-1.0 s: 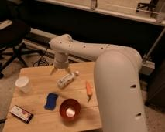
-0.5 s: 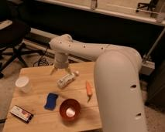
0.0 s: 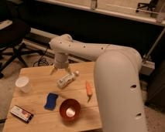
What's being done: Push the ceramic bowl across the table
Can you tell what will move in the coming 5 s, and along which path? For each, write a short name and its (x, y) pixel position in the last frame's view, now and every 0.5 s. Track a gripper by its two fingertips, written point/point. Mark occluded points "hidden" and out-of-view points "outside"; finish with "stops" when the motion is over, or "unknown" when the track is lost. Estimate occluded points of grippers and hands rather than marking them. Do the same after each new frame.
red ceramic bowl: (70, 110) (70, 110) (70, 110) (70, 110) (70, 110) (70, 110) (70, 110) (69, 107) (68, 99) (65, 91) (63, 85)
robot's right gripper: (52, 75)/(69, 73) (52, 75)/(69, 73) (52, 75)/(70, 73) (58, 82)/(76, 80) (69, 95)/(79, 93) (75, 107)/(77, 107) (74, 120)/(75, 120) (74, 126)/(76, 126) (72, 112)/(73, 112) (70, 98)/(71, 97) (67, 94)/(68, 93)

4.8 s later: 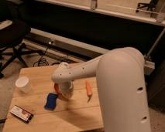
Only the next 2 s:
red ceramic bowl: (63, 87) (62, 82) (57, 79) (51, 76) (44, 75)
robot's right gripper: (68, 96)/(69, 95) (69, 89)/(70, 89) (66, 84)/(67, 83) (62, 78)/(63, 78) (53, 75)/(55, 75)

